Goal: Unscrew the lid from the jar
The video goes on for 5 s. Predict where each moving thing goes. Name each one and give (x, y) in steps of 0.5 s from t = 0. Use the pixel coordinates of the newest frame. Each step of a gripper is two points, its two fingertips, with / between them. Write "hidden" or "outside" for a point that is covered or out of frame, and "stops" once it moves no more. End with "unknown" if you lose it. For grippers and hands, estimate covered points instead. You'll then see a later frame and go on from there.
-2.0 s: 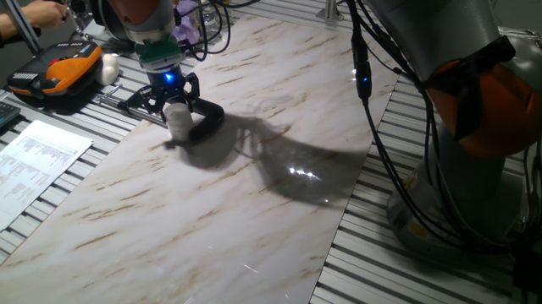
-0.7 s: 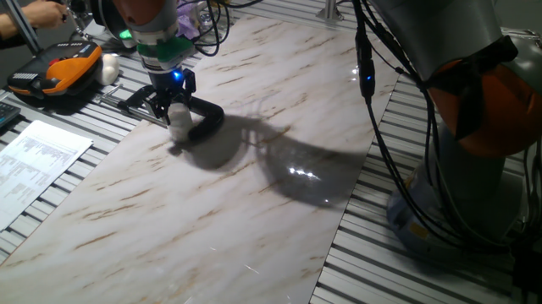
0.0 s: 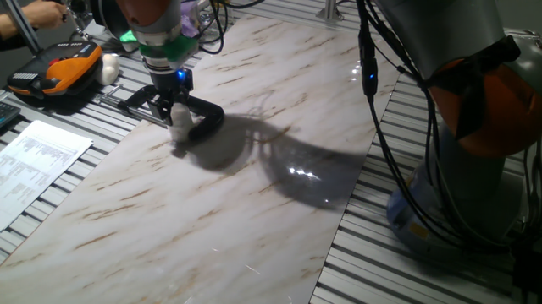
gripper: (169, 122)/(183, 107) (170, 122)/(182, 107) (170, 123)/(181, 107) (171, 123)/(180, 107) (172, 123)/(179, 107) (173, 123)/(178, 107) (172, 123)/(179, 105) (169, 124)/(181, 101) (165, 119)/(183, 96) (166, 115)/(185, 99) (164, 111)/(187, 95)

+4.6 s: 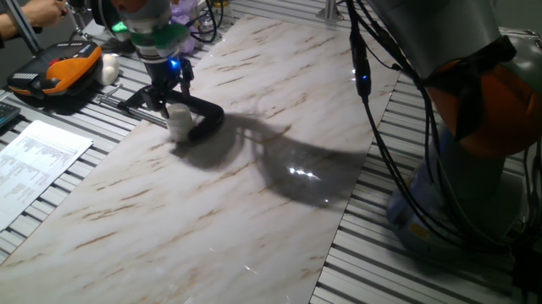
gripper: (165, 114)/(185, 96) (165, 111)/(187, 97) (164, 109)/(188, 98) (163, 107)/(188, 99) (167, 106)/(186, 102) (167, 106)/(186, 103) (163, 104)/(190, 104) (160, 100)/(192, 103) (164, 99)/(189, 106) (166, 99)/(187, 107) (168, 97)/(185, 108)

